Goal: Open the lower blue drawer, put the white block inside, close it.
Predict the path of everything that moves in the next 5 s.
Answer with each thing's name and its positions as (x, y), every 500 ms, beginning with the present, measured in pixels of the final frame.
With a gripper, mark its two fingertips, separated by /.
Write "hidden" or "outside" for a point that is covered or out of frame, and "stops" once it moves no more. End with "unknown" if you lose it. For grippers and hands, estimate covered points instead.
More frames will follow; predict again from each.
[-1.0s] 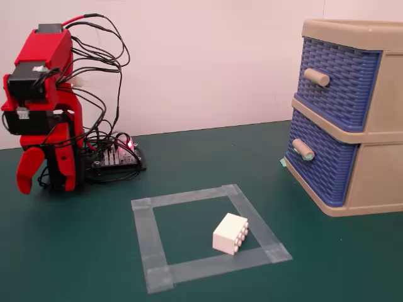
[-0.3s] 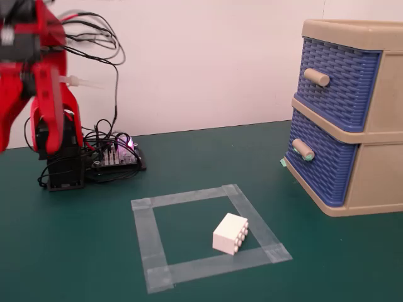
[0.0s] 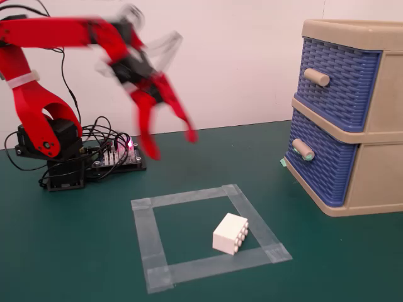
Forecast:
white block: (230, 233) (230, 233) (230, 233) (230, 233) (230, 233) (230, 233) (230, 233) (228, 233) (212, 190) (252, 122) hidden
blue drawer with green-marked handle: (355, 153) (355, 153) (355, 153) (355, 153) (312, 156) (285, 158) stops
red robot gripper: (156, 159)/(193, 142) (254, 170)/(266, 135) (302, 169)/(309, 140) (301, 157)/(309, 142) (242, 154)/(255, 133) (177, 156)/(207, 137) (194, 217)/(240, 215) (203, 237)/(245, 240) (194, 198)/(230, 201) (241, 133)/(268, 121) (253, 122)/(284, 104)

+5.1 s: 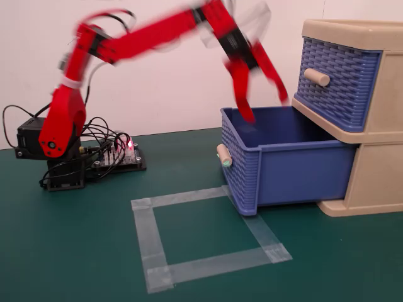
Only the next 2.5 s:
blue drawer with green-marked handle: (285, 158) (299, 157) (345, 154) (355, 153) stops
red robot gripper: (253, 123)/(285, 104) (212, 144)/(247, 136) (262, 155)/(293, 139) (194, 169)/(228, 154) (90, 184)/(131, 175) (28, 193)/(72, 187)

